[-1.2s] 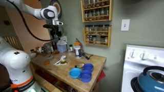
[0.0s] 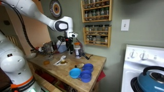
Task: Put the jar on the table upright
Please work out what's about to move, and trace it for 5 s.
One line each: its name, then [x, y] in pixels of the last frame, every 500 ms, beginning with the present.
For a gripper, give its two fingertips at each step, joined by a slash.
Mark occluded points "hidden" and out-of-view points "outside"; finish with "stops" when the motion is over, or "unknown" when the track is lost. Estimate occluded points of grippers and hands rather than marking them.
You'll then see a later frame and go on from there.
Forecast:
glass spice jar with black lid: [80, 66] [80, 66] [80, 66] [80, 66] [80, 66] [80, 66] [79, 66] [79, 65] [76, 62] [68, 59] [63, 58]
gripper: [71, 54]/[68, 51] [72, 57]/[70, 53] [76, 62]/[73, 57] [77, 65]/[74, 61] [77, 68]/[74, 63] [78, 67]/[74, 63] [78, 67]/[75, 63] [77, 68]/[75, 65] [75, 66]/[72, 64] [66, 60]/[63, 60] [63, 60]/[58, 59]

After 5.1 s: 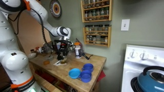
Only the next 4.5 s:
glass spice jar with black lid: [62, 58] [59, 60] [59, 61] [59, 61] [60, 62] [60, 63] [61, 64] [62, 64] stops
gripper: [63, 60]/[58, 59] [59, 60]/[55, 61] [61, 59]/[56, 59] [60, 59]/[55, 60] [62, 60]/[57, 61] [62, 60]/[57, 61] [63, 61]/[58, 62] [63, 62]/[58, 63] [64, 63]/[58, 64] [65, 61]/[57, 62]

